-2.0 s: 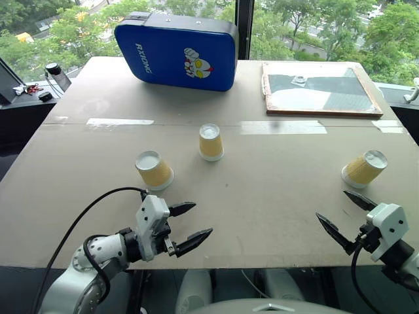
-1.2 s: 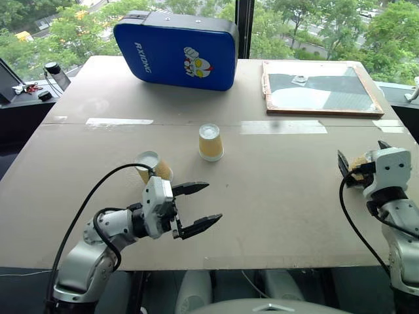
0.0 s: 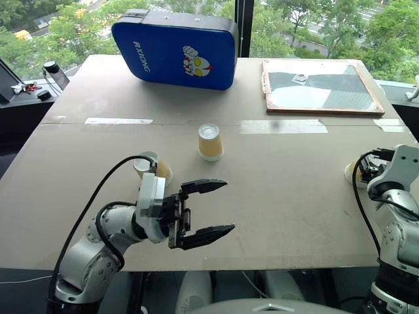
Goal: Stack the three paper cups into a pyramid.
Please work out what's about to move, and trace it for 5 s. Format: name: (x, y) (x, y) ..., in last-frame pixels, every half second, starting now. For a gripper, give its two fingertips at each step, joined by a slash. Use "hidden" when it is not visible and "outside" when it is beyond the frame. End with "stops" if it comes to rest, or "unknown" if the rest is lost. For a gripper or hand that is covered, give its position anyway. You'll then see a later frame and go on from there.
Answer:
yellow paper cup: (368, 167) (291, 155) (275, 161) (271, 160) stops
yellow paper cup: (211, 143) (211, 143) (211, 143) (211, 143) (211, 143) (211, 143) (211, 143) (215, 141) (221, 137) (234, 164) (237, 159)
left gripper: (228, 183)/(236, 225) (212, 184)/(225, 219) (204, 186)/(219, 221) (186, 169)/(206, 196) (186, 143)/(210, 158) (188, 131)/(213, 143) (196, 126)/(221, 135) (203, 128)/(226, 138) (211, 127)/(227, 133) (226, 152)/(238, 164) (230, 146)/(242, 159)
right gripper: (379, 150)/(361, 156) (301, 137)/(282, 150) (283, 141)/(266, 158) (287, 140)/(265, 162) (283, 154)/(267, 190) (285, 162)/(270, 200) (291, 166)/(274, 202) (295, 167)/(276, 202) (299, 165)/(278, 200) (314, 177)/(291, 208) (334, 190)/(308, 218)

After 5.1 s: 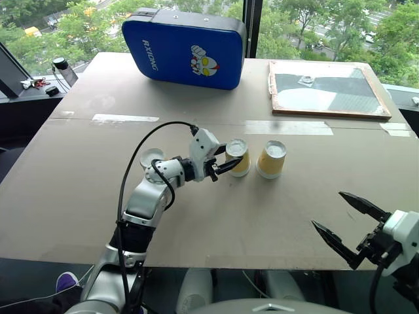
yellow paper cup: (155, 170) (155, 170) (155, 170) (155, 170) (156, 169) (165, 162) (187, 137) (248, 129) (266, 132) stops
left gripper: (231, 145)/(243, 158) (235, 143)/(248, 156) (227, 131)/(245, 151) (124, 113)/(154, 121) (136, 165)/(159, 178) (150, 150)/(171, 163) (174, 128)/(189, 135) (242, 114)/(253, 126) (263, 116)/(272, 130) (265, 117)/(276, 138) (245, 97)/(259, 119)
right gripper: (338, 192)/(311, 220) (339, 192)/(311, 220) (336, 188)/(308, 216) (310, 173)/(290, 207) (298, 182)/(287, 222) (302, 184)/(290, 223) (306, 184)/(291, 221) (343, 184)/(316, 213) (374, 182)/(345, 215) (376, 175)/(351, 211) (373, 174)/(348, 208)

